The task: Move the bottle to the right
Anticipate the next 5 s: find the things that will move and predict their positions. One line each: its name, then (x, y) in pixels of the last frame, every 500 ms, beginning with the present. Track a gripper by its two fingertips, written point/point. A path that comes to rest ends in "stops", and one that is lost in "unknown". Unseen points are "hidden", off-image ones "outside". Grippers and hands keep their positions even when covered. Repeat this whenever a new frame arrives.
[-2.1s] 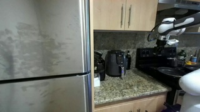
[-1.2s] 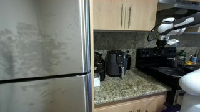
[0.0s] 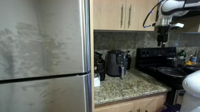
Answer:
gripper: (159, 46)/(163, 47) (160, 40)/(167, 41) (158, 47)/(167, 46) (159, 49)/(170, 48) (139, 57)/(151, 58) (131, 58)/(140, 60) (126, 56)/(131, 59) (126, 56)/(130, 59) (121, 55)/(122, 56) (121, 57)/(121, 58) (122, 62)/(121, 62)

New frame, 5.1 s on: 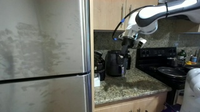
gripper: (121, 62)/(120, 61) (121, 60)/(116, 59) (114, 51)/(109, 48) (116, 52)/(111, 49) (112, 67)/(106, 65) (111, 70)/(104, 69) (107, 70)/(101, 69) (105, 68)/(99, 68) (104, 67)/(98, 68) stops

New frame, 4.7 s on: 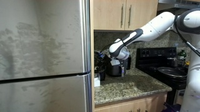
gripper: (102, 68)/(97, 69) (104, 68)/(99, 70) (103, 69)/(99, 71) (104, 72)/(99, 74) (99, 66)/(93, 68) (99, 66)/(93, 68) (98, 69)/(92, 71) (102, 72)/(96, 74) (101, 72)/(95, 73) (99, 71)/(93, 73) (98, 72)/(94, 73)

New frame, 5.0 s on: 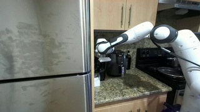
small clear bottle with white contents: (97, 80) (97, 80) (97, 81) (97, 80) (99, 76) (98, 80) stops
gripper: (98, 72)/(94, 73) (100, 72)/(96, 73) (100, 73)/(95, 73) (100, 73)/(95, 73) (103, 68)/(98, 68) (116, 64)/(110, 63) (112, 69)/(105, 66) (104, 70)/(97, 68) (101, 70)/(93, 69) stops

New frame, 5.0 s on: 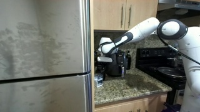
small clear bottle with white contents: (98, 80) (98, 80) (98, 80) (99, 79) (100, 77) (107, 74) (118, 73) (129, 73) (136, 71) (140, 69) (139, 68)
gripper: (102, 70)/(94, 70) (102, 72)/(95, 72) (101, 73)/(95, 73) (101, 73)/(96, 73) (104, 71)/(98, 69) (114, 68)/(109, 66) (122, 69)/(117, 66) (131, 69)/(126, 66) (143, 66)/(138, 63) (147, 65)/(142, 63) (145, 64)/(141, 61)

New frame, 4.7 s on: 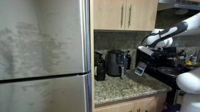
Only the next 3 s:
small clear bottle with white contents: (141, 68) (138, 68) (136, 67) (135, 66) (136, 66) (138, 67) (138, 67)
gripper: (146, 64)/(142, 61) (145, 64)/(141, 61) (139, 63)/(138, 61) (135, 63)/(135, 61) (137, 62)/(138, 60) (138, 63)/(141, 62) (138, 63)/(141, 62)

